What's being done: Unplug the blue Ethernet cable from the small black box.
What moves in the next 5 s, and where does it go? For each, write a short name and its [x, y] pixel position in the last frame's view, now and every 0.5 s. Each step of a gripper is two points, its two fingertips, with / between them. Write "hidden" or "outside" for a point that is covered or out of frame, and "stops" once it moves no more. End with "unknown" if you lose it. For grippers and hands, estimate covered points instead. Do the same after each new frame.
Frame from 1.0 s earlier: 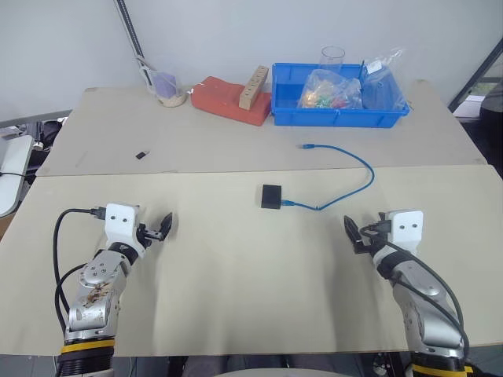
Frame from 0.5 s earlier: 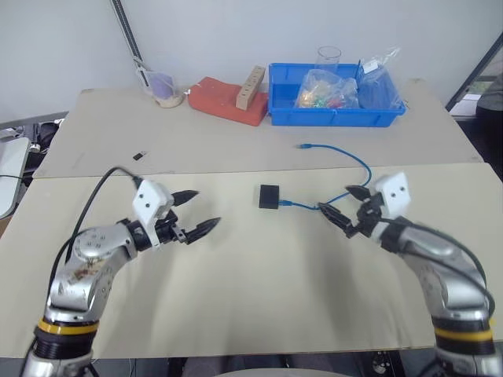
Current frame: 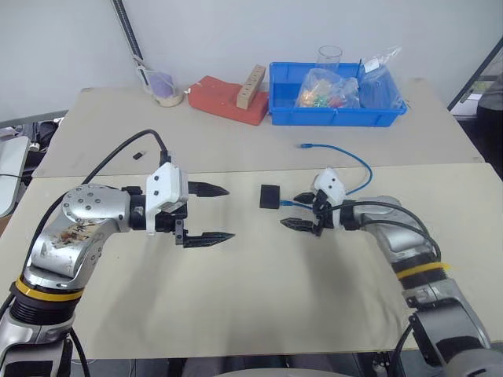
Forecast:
small black box: [270, 196] [269, 196] [262, 194] [243, 184] [242, 186] [246, 192] [249, 196] [242, 200] [223, 208] [224, 200] [225, 192]
blue Ethernet cable: [336, 178] [335, 178] [331, 176] [320, 171] [319, 171] [321, 174] [323, 176] [329, 181] [343, 191] [344, 196] [345, 199]
left gripper: [229, 192]/[235, 235] [227, 194]/[234, 235] [223, 182]/[236, 208] [240, 177]/[249, 191] [245, 183]/[249, 188] [248, 191]/[252, 197] [251, 194]/[255, 201] [244, 198]/[247, 206] [226, 205]/[229, 214] [226, 198]/[230, 206] [229, 189]/[233, 196]
right gripper: [293, 198]/[280, 221] [284, 197]/[278, 210] [276, 197]/[276, 203] [259, 183]/[261, 194] [256, 182]/[256, 198] [265, 185]/[263, 210] [265, 192]/[263, 214] [274, 208]/[273, 214] [297, 222]/[296, 226] [294, 231]/[292, 236] [292, 191]/[283, 225]

